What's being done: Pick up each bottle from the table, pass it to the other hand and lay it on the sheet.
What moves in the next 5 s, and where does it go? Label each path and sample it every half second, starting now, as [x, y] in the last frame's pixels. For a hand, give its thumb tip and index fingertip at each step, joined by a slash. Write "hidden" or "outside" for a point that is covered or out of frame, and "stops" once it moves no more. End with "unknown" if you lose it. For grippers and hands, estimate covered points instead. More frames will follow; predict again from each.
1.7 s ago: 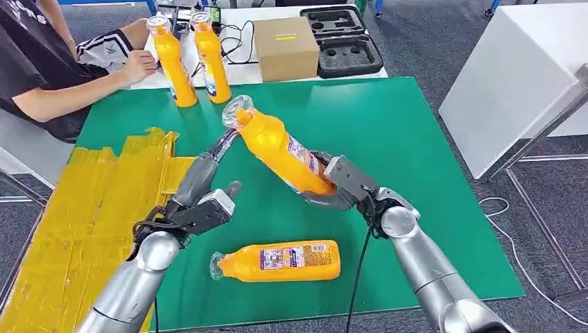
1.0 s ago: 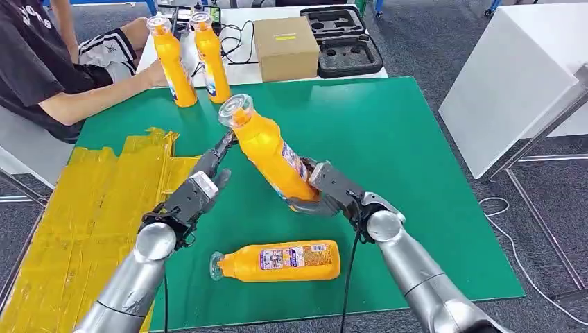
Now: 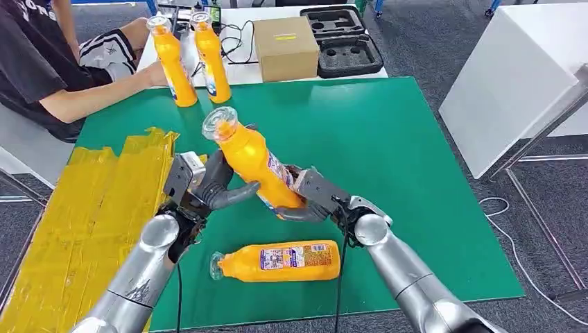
orange juice bottle: [256, 165] [254, 166] [252, 167] [249, 167] [233, 159] [200, 138] [190, 132] [186, 150] [175, 167] [162, 176] [155, 180]
left robot hand: [258, 185]/[254, 127] [263, 186]/[260, 135] [264, 186]/[261, 143] [261, 184]/[258, 143] [246, 176]/[240, 138] [219, 155]/[193, 121] [204, 153]/[183, 112] [191, 173]/[199, 129] [178, 186]/[198, 149] [167, 192]/[185, 159] [163, 193]/[183, 162]
right robot hand: [276, 211]/[283, 166] [274, 212]/[282, 168] [272, 213]/[280, 169] [273, 214]/[278, 167] [284, 217]/[281, 159] [305, 209]/[302, 152] [324, 208]/[320, 151] [327, 205]/[324, 146] [324, 202]/[321, 144] [321, 203]/[318, 146] [318, 204]/[314, 148]

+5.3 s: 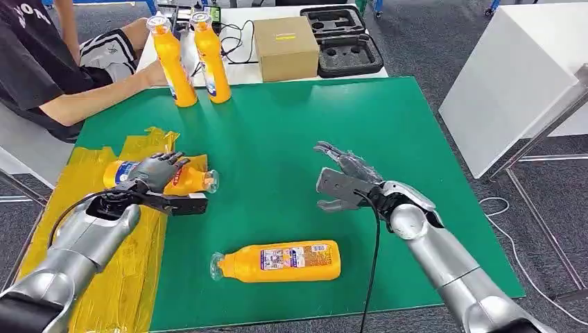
orange juice bottle: [157, 178] [157, 178] [159, 178] [165, 159] [167, 126] [152, 87] [146, 73] [144, 64] stops
left robot hand: [165, 193]/[189, 160] [182, 192]/[206, 148] [200, 184]/[205, 121] [213, 183]/[202, 115] [222, 187]/[207, 126] [224, 192]/[205, 133] [222, 199]/[204, 143] [221, 204]/[203, 149] [223, 205]/[205, 151] [225, 206]/[207, 152] [227, 206]/[209, 152]
right robot hand: [318, 203]/[314, 147] [323, 208]/[320, 152] [328, 211]/[323, 158] [312, 229]/[299, 175] [290, 256]/[268, 200] [288, 277]/[269, 222] [298, 285]/[279, 230] [307, 290]/[290, 237] [312, 286]/[297, 237] [310, 279]/[298, 233] [309, 276]/[300, 230]
human hand: [163, 63]/[174, 74] [156, 50]/[166, 60] [146, 100]/[138, 119] [144, 130]/[133, 157] [144, 116]/[148, 143] [133, 102]/[154, 123] [142, 94]/[163, 111] [138, 79]/[153, 91] [132, 62]/[139, 72] [142, 61]/[152, 71] [143, 63]/[153, 72]

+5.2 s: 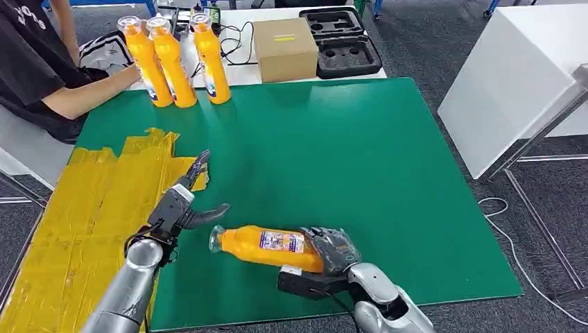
orange juice bottle: [277, 248] [312, 186] [310, 184] [308, 182] [305, 181] [294, 187] [283, 193] [271, 194] [255, 178] [239, 161] [211, 144]
left robot hand: [229, 206]/[210, 152] [230, 185]/[210, 128] [250, 190]/[230, 137] [270, 196]/[250, 147] [286, 201]/[268, 155] [285, 204]/[275, 160] [284, 207]/[283, 164] [280, 207]/[285, 164] [262, 194]/[266, 150] [244, 181]/[247, 135] [216, 167]/[221, 122]
right robot hand: [308, 274]/[302, 229] [329, 235]/[342, 190] [325, 234]/[340, 187] [320, 232]/[339, 184] [315, 232]/[336, 184] [303, 239]/[323, 192] [291, 247]/[311, 201] [284, 254]/[302, 207] [292, 257]/[307, 202] [300, 260]/[311, 198] [309, 260]/[320, 191]

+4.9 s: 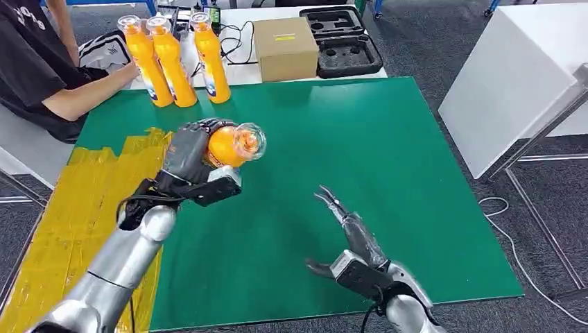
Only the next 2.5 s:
orange juice bottle: [226, 147] [151, 133] [103, 128] [110, 139] [129, 167] [144, 188]
left robot hand: [230, 170]/[231, 123] [164, 155]/[180, 118] [118, 147]/[144, 119] [122, 155]/[147, 129] [141, 178]/[166, 153] [154, 200]/[179, 175]
right robot hand: [306, 263]/[315, 194] [323, 247]/[339, 180] [334, 234]/[357, 169] [338, 228]/[362, 166] [338, 226]/[361, 166] [338, 223]/[362, 163]

